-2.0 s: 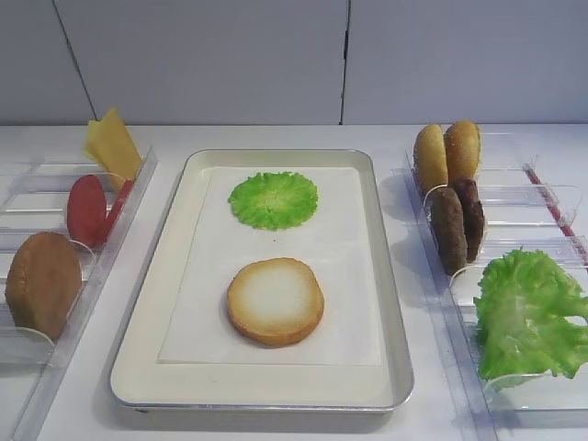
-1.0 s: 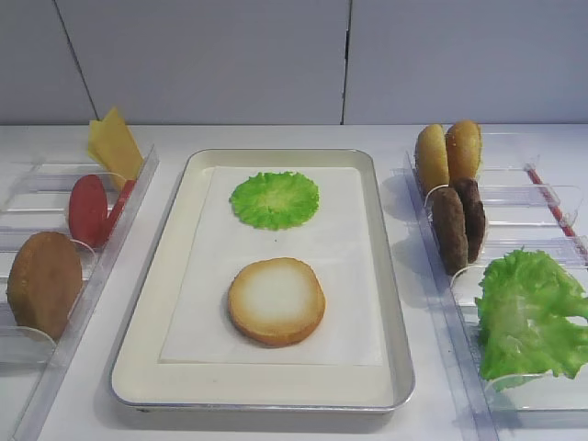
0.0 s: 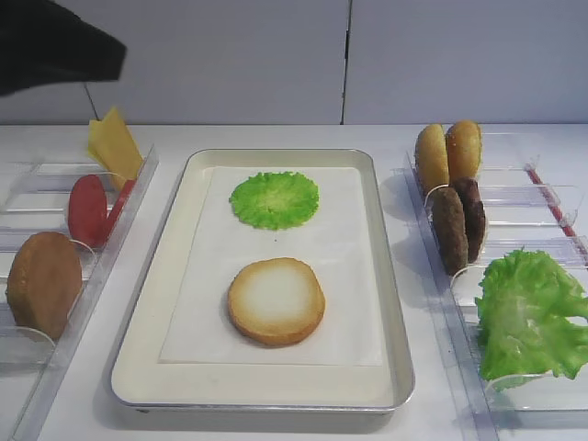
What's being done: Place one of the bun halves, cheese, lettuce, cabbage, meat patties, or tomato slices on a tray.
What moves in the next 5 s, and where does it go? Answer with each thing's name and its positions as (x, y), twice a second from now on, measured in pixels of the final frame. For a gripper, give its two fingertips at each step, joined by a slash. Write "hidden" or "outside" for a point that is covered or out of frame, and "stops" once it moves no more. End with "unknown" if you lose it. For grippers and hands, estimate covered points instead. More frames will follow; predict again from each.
red tomato slice: (114, 212) (114, 212) (114, 212) (114, 212) (114, 212) (113, 212) (108, 209) (128, 203) (179, 199) (204, 237) (230, 255)
robot's left gripper: (87, 38)/(121, 58) (99, 124)/(143, 142) (83, 172)/(124, 189) (108, 178)/(146, 195) (93, 194)/(129, 209) (114, 200)/(136, 209) (116, 201)/(122, 204) (128, 177)/(134, 179) (185, 177)/(192, 179) (189, 221)/(196, 223) (220, 251)/(227, 251)

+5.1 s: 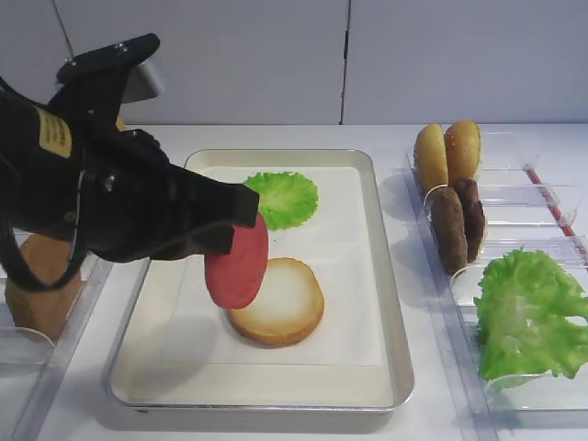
red tomato slice: (236, 258) (259, 213) (274, 256) (285, 258) (283, 274) (279, 278) (273, 288) stops
robot's left gripper: (225, 249)/(231, 249) (236, 198)/(240, 195) (252, 251)/(256, 247) (264, 246)/(267, 242) (263, 262)/(266, 259) (258, 266)/(262, 263) (249, 282)/(260, 273) (237, 267)/(262, 255) (211, 242)/(239, 238) (120, 165)/(154, 182) (30, 137)/(72, 159)

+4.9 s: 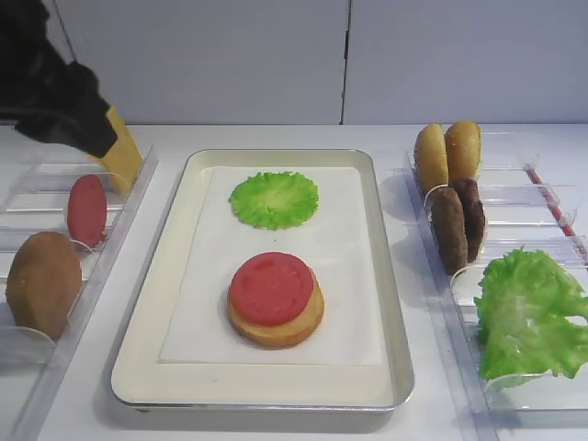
robot's left gripper: (65, 125)/(104, 145) outside outside outside stops

